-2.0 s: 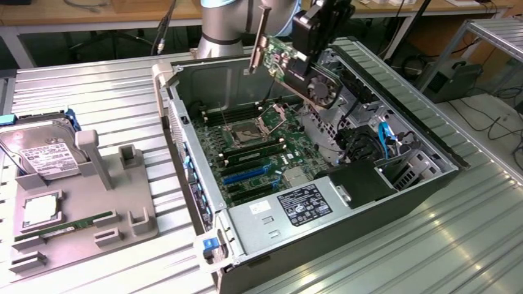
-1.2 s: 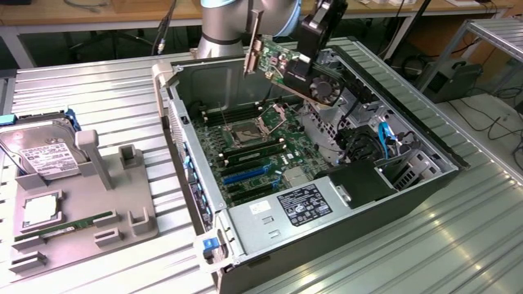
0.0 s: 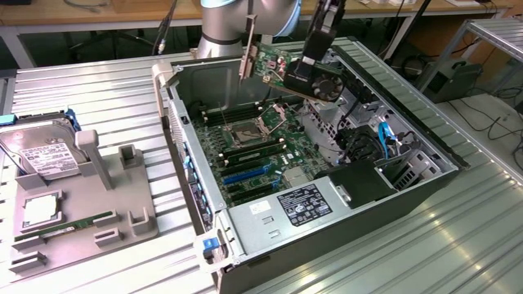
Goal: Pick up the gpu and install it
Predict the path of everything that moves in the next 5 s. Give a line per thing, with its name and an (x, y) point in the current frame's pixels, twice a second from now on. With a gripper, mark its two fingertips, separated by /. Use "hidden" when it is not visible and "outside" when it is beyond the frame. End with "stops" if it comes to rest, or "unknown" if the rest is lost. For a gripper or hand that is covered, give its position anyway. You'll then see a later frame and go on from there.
graphics card with black fan: (294, 71) (294, 72) (294, 72) (293, 73) (292, 74) (291, 75) (291, 77) (291, 80) (290, 83) (285, 91) (267, 112)
gripper: (305, 69)/(303, 74) (304, 69)/(304, 75) (304, 69)/(305, 75) (304, 69)/(305, 75) (303, 69)/(305, 75) (302, 69)/(305, 75) (302, 70)/(306, 76) (302, 72)/(306, 79) (302, 77)/(306, 84) (298, 82)/(302, 89) (275, 102)/(279, 109)

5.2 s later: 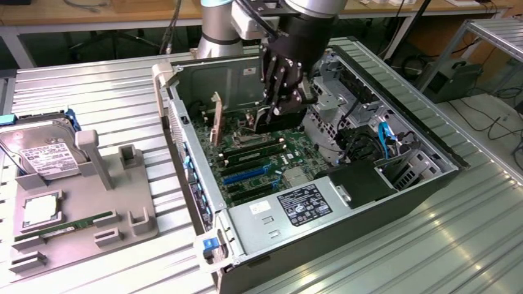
graphics card with black fan: (259, 120) (256, 130) (253, 140) (250, 151) (248, 155) (248, 156) (248, 157) (247, 158) (246, 160) stops
gripper: (269, 112)/(273, 119) (262, 131)/(266, 138) (257, 144)/(261, 152) (256, 148)/(260, 155) (256, 151)/(259, 159) (255, 152)/(259, 159) (255, 153)/(258, 160) (254, 154)/(257, 161) (253, 155)/(256, 162) stops

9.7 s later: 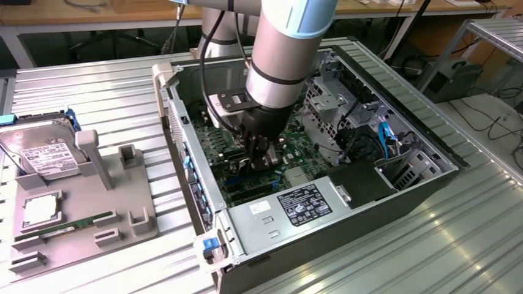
gripper: (249, 163)/(252, 170) (249, 158)/(254, 169) (250, 151)/(255, 162) (252, 153)/(254, 157) (252, 155)/(253, 155) (252, 155)/(253, 155) (252, 155)/(252, 155) (251, 155)/(252, 156) (247, 156)/(247, 156) stops

